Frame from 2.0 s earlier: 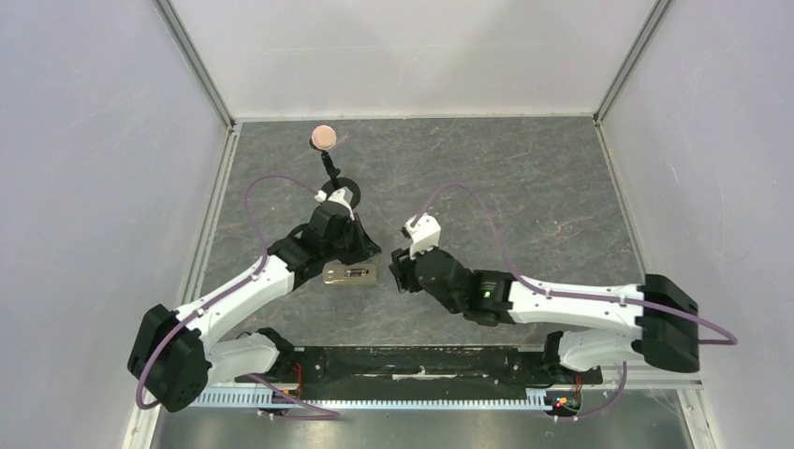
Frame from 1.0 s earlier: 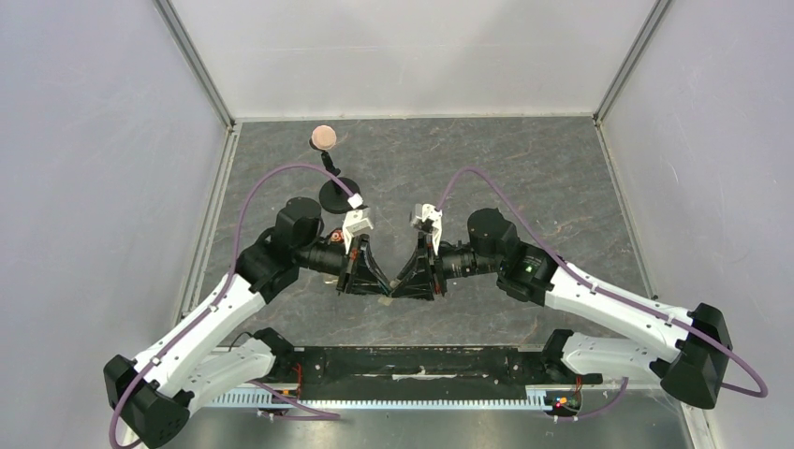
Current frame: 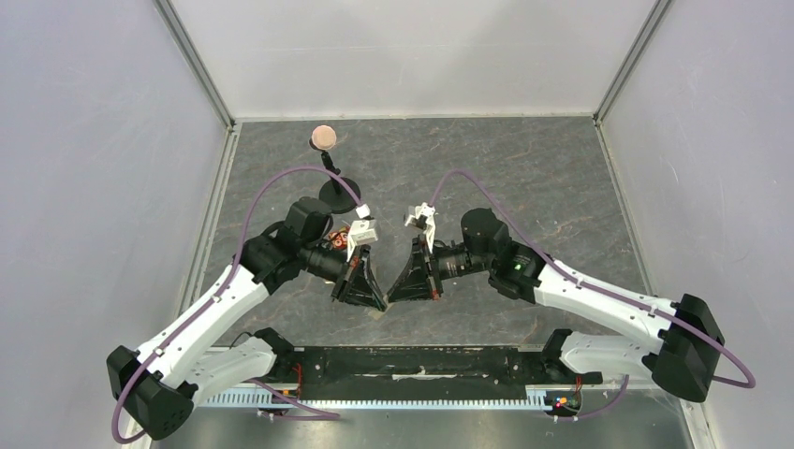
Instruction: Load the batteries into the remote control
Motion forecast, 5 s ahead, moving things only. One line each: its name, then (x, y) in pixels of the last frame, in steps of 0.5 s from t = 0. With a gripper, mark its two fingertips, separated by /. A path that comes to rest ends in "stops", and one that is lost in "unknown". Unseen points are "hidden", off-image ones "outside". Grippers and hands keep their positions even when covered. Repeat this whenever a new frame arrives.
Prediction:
beige battery cover: (378, 309) (392, 285) (370, 275) (352, 266) (351, 269) (351, 269) stops
robot's left gripper: (386, 306)/(386, 306) (369, 256)/(384, 275) (321, 252)/(340, 244) (318, 253)/(328, 243) (320, 251)/(329, 241) (324, 253)/(333, 242) (327, 258)/(335, 247) (330, 257)/(337, 247) (335, 260)/(342, 249) stops
robot's right gripper: (388, 297)/(388, 297) (400, 278)/(400, 278) (376, 274)/(376, 274) (358, 261)/(358, 261) (361, 265)/(361, 265) (359, 265)/(360, 265) (360, 267)/(360, 268) (360, 271)/(360, 271) (356, 270)/(359, 271) (350, 269)/(358, 271) (346, 267)/(359, 270)

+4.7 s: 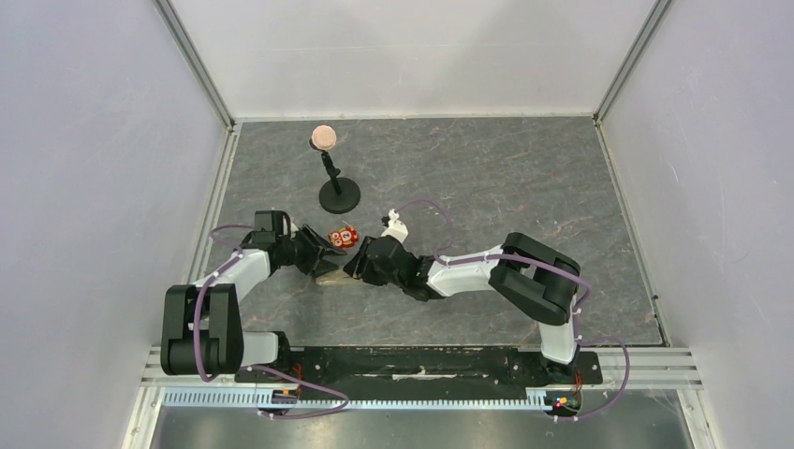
robot's left gripper: (338, 264)/(344, 253) (338, 264)/(344, 253) (338, 264)/(344, 253) (338, 263)/(344, 252) (336, 263)/(342, 252) (335, 271)/(342, 260) (335, 276)/(342, 265) (334, 276)/(341, 265) (334, 275)/(341, 264) (329, 264)/(337, 254) (301, 261)/(319, 243)
robot's right gripper: (347, 268)/(358, 271) (346, 269)/(360, 272) (350, 271)/(363, 273) (357, 273)/(375, 275) (362, 270)/(373, 270) (358, 269)/(367, 268) (361, 271)/(366, 271) (361, 270)/(364, 270) (360, 270)/(362, 269) (353, 262)/(369, 255) (357, 275)/(371, 248)

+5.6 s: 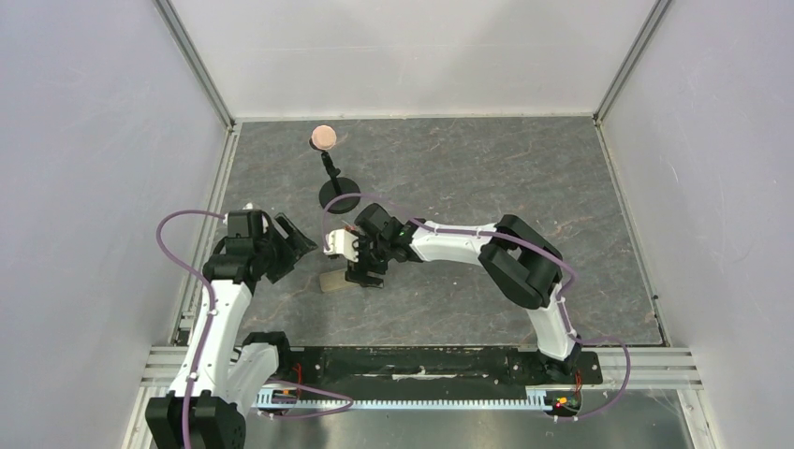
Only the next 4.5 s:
remote control: (346, 279) (341, 279) (351, 273) (348, 253) (344, 243) (342, 252) (347, 284) (344, 294) stops
robot's left gripper: (294, 265)/(314, 245) (298, 260)/(316, 243) (298, 254)/(315, 237) (315, 242)/(330, 229) (326, 228)/(337, 217) (333, 232)/(338, 223) (332, 270)/(345, 260) (332, 280)/(349, 275) (323, 274)/(349, 267) (289, 256)/(318, 246)
robot's right gripper: (362, 285)/(362, 258) (356, 284)/(357, 268) (366, 277)/(372, 270) (352, 257)/(353, 262) (349, 244)/(348, 253) (353, 250)/(353, 260) (387, 263)/(405, 268) (436, 257)/(465, 257) (481, 248)/(516, 252) (569, 225)/(605, 241)

